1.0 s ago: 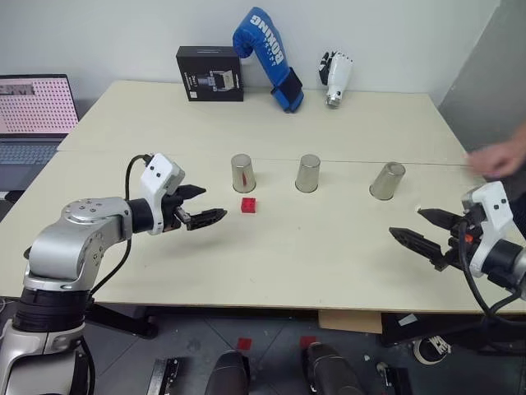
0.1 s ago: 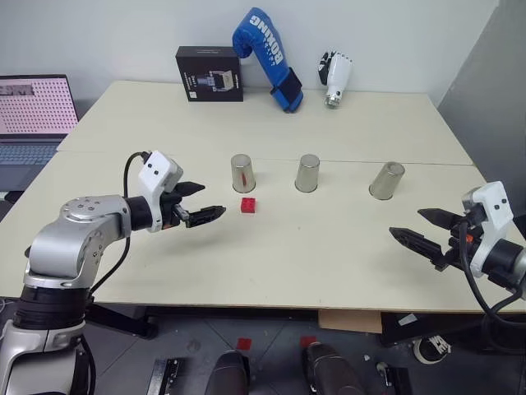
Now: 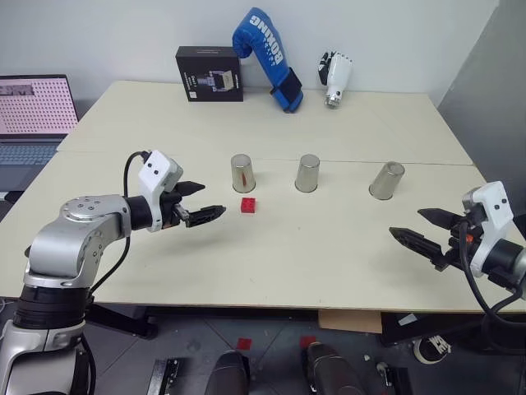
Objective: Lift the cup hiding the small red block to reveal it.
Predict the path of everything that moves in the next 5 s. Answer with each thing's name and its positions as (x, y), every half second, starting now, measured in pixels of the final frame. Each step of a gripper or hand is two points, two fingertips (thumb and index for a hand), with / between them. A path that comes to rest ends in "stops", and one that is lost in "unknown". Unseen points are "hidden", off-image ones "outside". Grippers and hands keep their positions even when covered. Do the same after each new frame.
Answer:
steel cup: (242, 173) (242, 173) (243, 172) (247, 168) (271, 169) (310, 184) (310, 184) (309, 183) (307, 183) (304, 182) (309, 159)
steel cup: (307, 174) (307, 174) (307, 174) (307, 173) (294, 173) (238, 173) (238, 173) (237, 173) stops
small red block: (248, 205) (248, 205) (248, 205) (248, 205) hidden hidden hidden hidden hidden hidden (303, 189)
left gripper: (205, 187)/(226, 208) (207, 188)/(227, 209) (207, 188)/(227, 210) (206, 188)/(226, 210) (205, 186)/(225, 209) (205, 187)/(225, 209) (205, 188)/(225, 211) (217, 196)/(237, 220) (239, 207)/(260, 235) (238, 202)/(259, 229) (237, 197)/(257, 224)
right gripper: (417, 211)/(389, 229) (416, 211)/(388, 228) (416, 210)/(388, 228) (415, 209)/(387, 227) (415, 210)/(387, 228) (413, 211)/(386, 230) (410, 211)/(383, 230) (380, 206)/(354, 222) (322, 188)/(298, 200) (316, 178)/(292, 187) (320, 153)/(296, 158)
hand on the left: outside (503, 148)/(496, 145) (338, 121)/(320, 115) (259, 171)/(233, 172) (274, 172)/(250, 171) outside (404, 136)/(391, 137) (422, 138)/(410, 137) outside outside outside
hand on the right: outside outside outside (452, 158)/(436, 165) (303, 170)/(281, 178) (244, 170)/(218, 176) (441, 89)/(430, 98) outside outside outside outside

